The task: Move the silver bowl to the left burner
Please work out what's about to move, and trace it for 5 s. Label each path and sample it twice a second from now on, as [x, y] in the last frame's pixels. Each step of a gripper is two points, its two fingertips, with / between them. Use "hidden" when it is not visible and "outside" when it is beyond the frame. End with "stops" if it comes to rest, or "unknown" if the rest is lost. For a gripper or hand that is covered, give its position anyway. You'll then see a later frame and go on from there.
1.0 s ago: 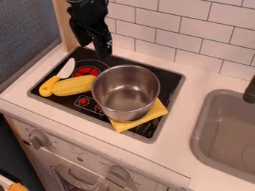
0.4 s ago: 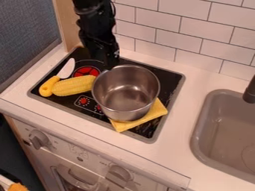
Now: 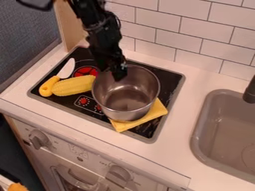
silver bowl: [126, 93] [126, 93] [127, 92] [128, 82] [118, 54] [105, 30] [97, 40] [99, 53] [99, 57] stops
black robot gripper: [119, 80]/[101, 70] [116, 86]/[105, 78] [114, 87]/[108, 82] [112, 78]/[108, 75] [101, 52]/[97, 49] [88, 30]/[83, 27] [81, 39]/[76, 37] [85, 48]/[79, 46] [90, 54]/[76, 48] [91, 53]/[74, 45] [91, 40]/[75, 30]

